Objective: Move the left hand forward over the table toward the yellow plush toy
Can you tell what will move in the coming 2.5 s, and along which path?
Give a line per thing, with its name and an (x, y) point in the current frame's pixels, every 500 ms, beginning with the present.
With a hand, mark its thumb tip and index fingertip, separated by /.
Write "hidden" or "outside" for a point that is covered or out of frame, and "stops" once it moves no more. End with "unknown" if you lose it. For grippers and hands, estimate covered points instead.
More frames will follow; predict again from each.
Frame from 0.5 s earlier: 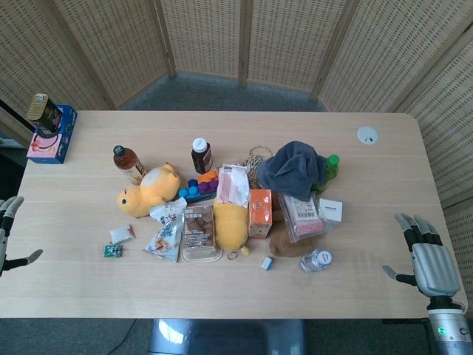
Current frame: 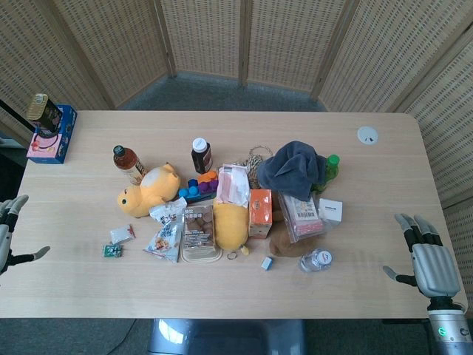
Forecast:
left robot hand: (50, 248)/(27, 196) (87, 205)/(59, 160) (117, 184)/(88, 143) (133, 183)/(103, 145) (142, 178)/(120, 143) (147, 172)/(132, 146)
right robot hand: (384, 267)/(396, 214) (386, 265)/(401, 213) (387, 264)/(402, 212) (389, 264)/(404, 212) (394, 263)/(411, 211) (396, 261)/(415, 209)

